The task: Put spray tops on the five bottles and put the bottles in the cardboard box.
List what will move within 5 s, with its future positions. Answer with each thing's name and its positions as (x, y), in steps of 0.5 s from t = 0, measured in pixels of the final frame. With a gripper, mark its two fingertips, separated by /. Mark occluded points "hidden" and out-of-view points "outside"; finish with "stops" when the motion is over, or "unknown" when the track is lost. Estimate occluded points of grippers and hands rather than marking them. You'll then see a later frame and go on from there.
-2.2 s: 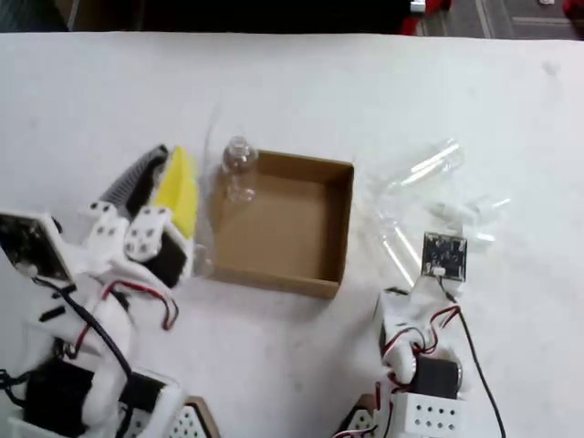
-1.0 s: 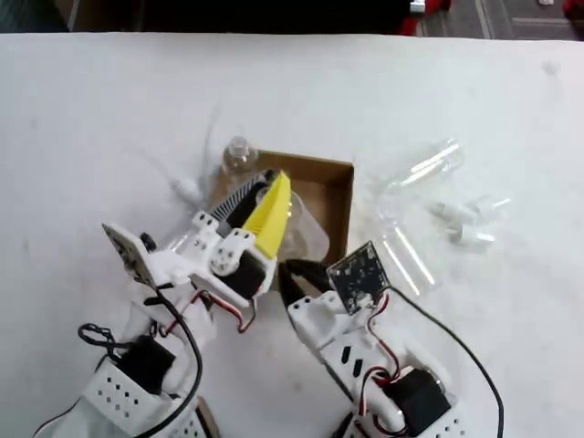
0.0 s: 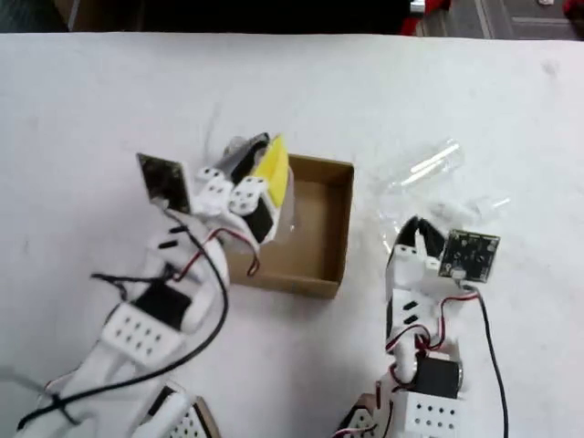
clear plastic bottle: (277, 193) (283, 180) (288, 168) (286, 167) (284, 165) (284, 166) (284, 167) (282, 177) stops
left gripper: (267, 134)/(280, 134) (284, 127)/(296, 128) (297, 120)/(308, 123) (295, 119)/(306, 120) (293, 118)/(305, 119) (294, 118)/(305, 119) (293, 118)/(307, 120) (286, 109)/(311, 112) (267, 80)/(297, 81) (175, 121)/(207, 114) (111, 183)/(139, 169)
right gripper: (415, 216)/(422, 218) (418, 215)/(424, 217) (420, 214)/(426, 215) (420, 214)/(426, 215) (420, 214)/(426, 215) (420, 214)/(426, 215) (420, 214)/(426, 215) (420, 214)/(429, 216) (420, 216)/(435, 219) stops

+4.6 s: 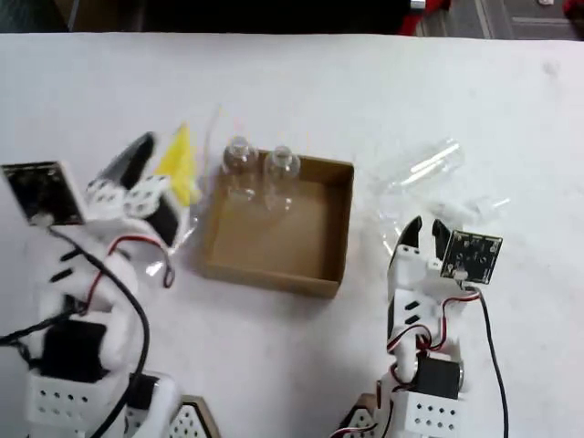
left gripper: (152, 133)/(185, 124) (101, 195)/(127, 181) (106, 198)/(133, 184) (113, 198)/(141, 187) (118, 200)/(147, 193) (119, 201)/(148, 194) (119, 201)/(148, 193) (119, 201)/(148, 193) (119, 201)/(148, 193) (116, 200)/(147, 193) (126, 210)/(156, 213)

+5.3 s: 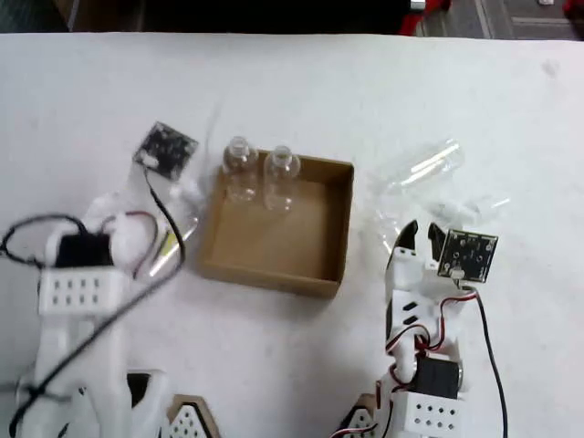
clear plastic bottle: (167, 242) (167, 242) (163, 240) (144, 235) (104, 230) (93, 232) (103, 239) (103, 230) (104, 221) (104, 212) (104, 214)
white spray top with tube: (182, 185) (182, 185) (180, 185) (169, 182) (146, 174) (137, 171) stops
left gripper: (146, 224)/(172, 243) (145, 228)/(171, 249) (149, 229)/(177, 251) (135, 228)/(165, 250) (91, 228)/(120, 249) (74, 223)/(103, 243) (76, 214)/(104, 234) (85, 208)/(112, 226) (93, 202)/(120, 219) (102, 195)/(128, 212) (103, 200)/(130, 219)

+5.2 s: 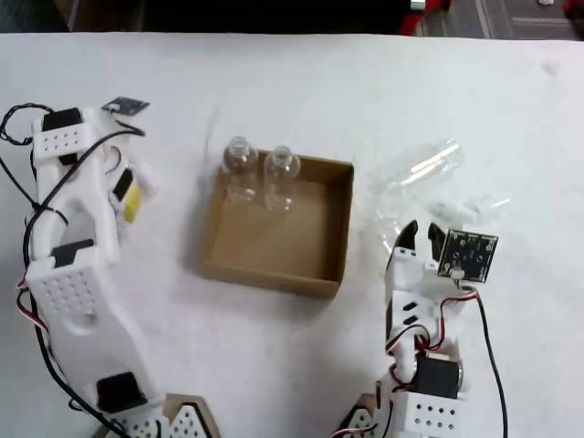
clear plastic bottle: (104, 215) (102, 214) hidden hidden (209, 181) (313, 188) (328, 179) (328, 184) (327, 185) (329, 186) (334, 184)
left gripper: (104, 203)/(130, 222) (106, 203)/(127, 219) (110, 177)/(128, 191) (122, 155)/(147, 165) (201, 149)/(227, 158) (303, 153)/(326, 168) (325, 145)/(347, 158) (332, 151)/(352, 163) (330, 151)/(349, 162) (333, 153)/(352, 163) (340, 152)/(357, 162)
right gripper: (415, 220)/(432, 223) (415, 220)/(432, 223) (415, 220)/(432, 223) (415, 220)/(432, 223) (415, 220)/(432, 223) (425, 221)/(441, 224) (439, 223)/(455, 227) stops

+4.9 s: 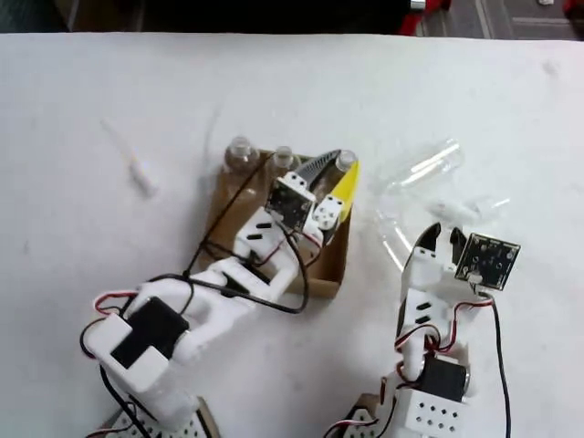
open cardboard box: (279, 223) (279, 223) (279, 223) (279, 223) (279, 223) (279, 223) (279, 223) (279, 223) (279, 223) (285, 221) (291, 220)
left gripper: (340, 151)/(358, 162) (339, 156)/(356, 166) (336, 158)/(364, 173) (322, 157)/(391, 190) (299, 146)/(374, 179) (230, 154)/(322, 182) (188, 176)/(265, 196) (153, 202)/(207, 212) (119, 228)/(149, 228) (142, 228)/(172, 229) (166, 227)/(196, 230)
right gripper: (439, 223)/(455, 227) (439, 223)/(455, 227) (439, 223)/(455, 227) (438, 222)/(454, 227) (433, 222)/(451, 225) (433, 222)/(451, 225) (431, 225)/(446, 228) (427, 229)/(439, 232) (423, 234)/(433, 235) (417, 238)/(427, 239) (411, 243)/(421, 243)

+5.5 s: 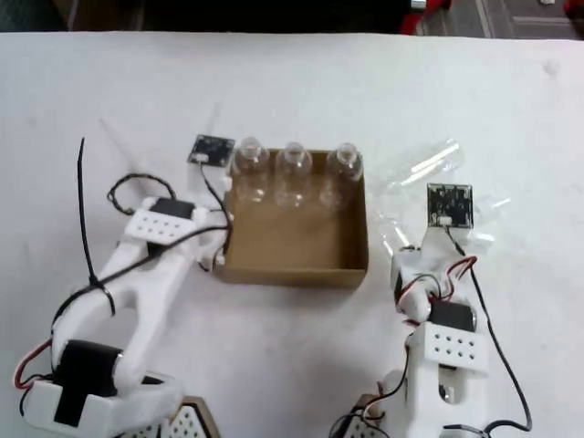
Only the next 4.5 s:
white spray top with tube: (210, 168) (210, 168) (210, 168) (210, 168) (210, 168) (209, 168) (196, 172) (146, 194) (109, 215) (126, 229)
left gripper: (190, 226)/(220, 231) (154, 200)/(192, 200) (151, 175)/(190, 171) (179, 178)/(220, 173) (186, 173)/(225, 166) (191, 182)/(223, 175) (189, 191)/(204, 186) (141, 215)/(157, 204) (106, 235)/(123, 220) (128, 239)/(138, 226)

